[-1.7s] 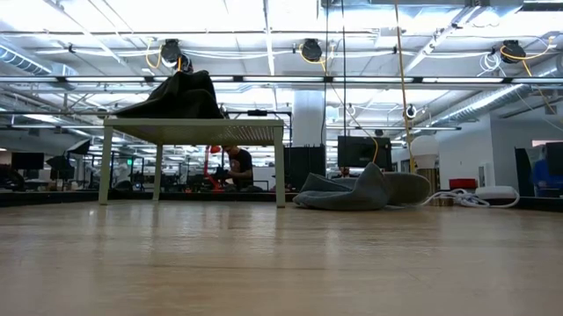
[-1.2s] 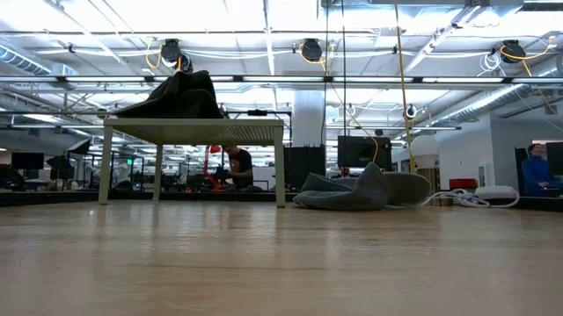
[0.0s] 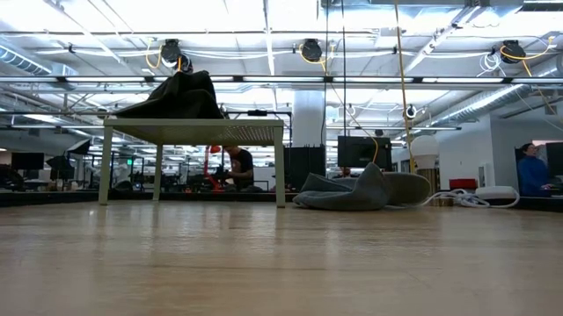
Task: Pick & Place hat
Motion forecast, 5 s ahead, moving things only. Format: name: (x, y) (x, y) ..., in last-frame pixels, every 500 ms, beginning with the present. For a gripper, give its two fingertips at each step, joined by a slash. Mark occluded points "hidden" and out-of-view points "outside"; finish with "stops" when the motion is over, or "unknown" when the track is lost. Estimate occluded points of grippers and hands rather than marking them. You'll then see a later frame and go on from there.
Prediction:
grey fabric cap: hidden hidden hidden hidden hidden hidden (380, 7) (364, 22) (334, 26) (322, 28) (279, 37)

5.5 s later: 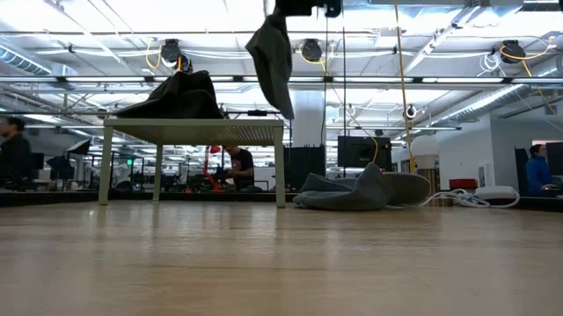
grey fabric cap: (272, 63) (260, 75) (248, 88) (252, 99) (247, 100) (245, 98) (244, 100) (240, 103) (234, 102) stops
robot's right gripper: (277, 13)/(279, 13) (258, 35)/(260, 36) (248, 53)/(250, 54) (239, 63)/(241, 64) (233, 64)/(234, 65) (231, 61)/(232, 62) (230, 61)/(231, 62) (214, 81)/(216, 83) (203, 71)/(215, 78) (220, 47)/(233, 57) (288, 63)/(297, 74)

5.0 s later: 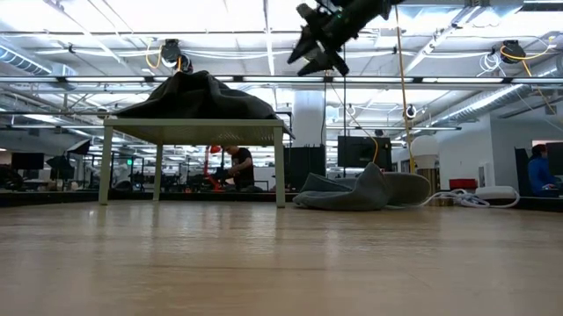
grey fabric cap: (232, 102) (232, 102) (232, 102) (233, 102) (235, 103) (234, 103) (241, 95) (272, 111) (267, 116) (265, 116) (262, 117)
robot's right gripper: (288, 63)/(297, 74) (310, 87)/(315, 100) (303, 118)/(307, 132) (287, 122)/(290, 136) (288, 105)/(288, 118) (285, 109)/(285, 111) (296, 80)/(296, 81) (315, 93)/(315, 93) (309, 104)/(309, 104) (316, 120)/(316, 120) (311, 115)/(311, 115)

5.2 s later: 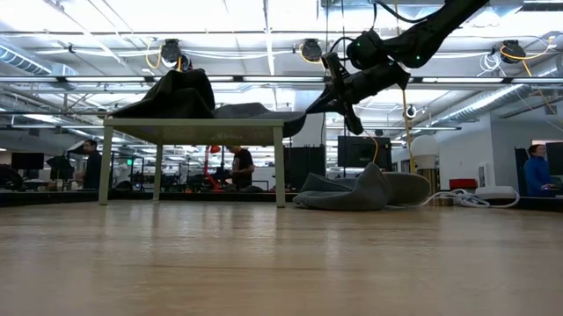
grey fabric cap: (260, 117) (259, 116) (260, 117) (261, 118) (259, 117) (260, 113) (263, 106) (258, 100) (252, 94) (246, 100) (247, 109)
robot's right gripper: (307, 110)/(307, 110) (306, 105)/(306, 105) (305, 102)/(308, 111) (306, 110)/(312, 121) (295, 111)/(299, 122) (293, 108)/(294, 109) (300, 89)/(300, 90) (297, 78)/(297, 79) (291, 71)/(291, 72) (281, 86)/(281, 86) (287, 106)/(289, 111)

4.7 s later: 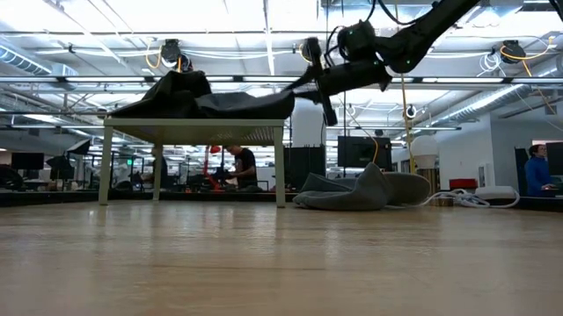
robot's right gripper: (282, 91)/(283, 94) (286, 102)/(290, 112) (290, 105)/(300, 128) (296, 96)/(305, 121) (316, 74)/(319, 101) (329, 46)/(332, 75) (378, 52)/(381, 75) (408, 71)/(394, 78) (430, 165)/(412, 154) (415, 184)/(404, 172) (407, 184)/(407, 183)

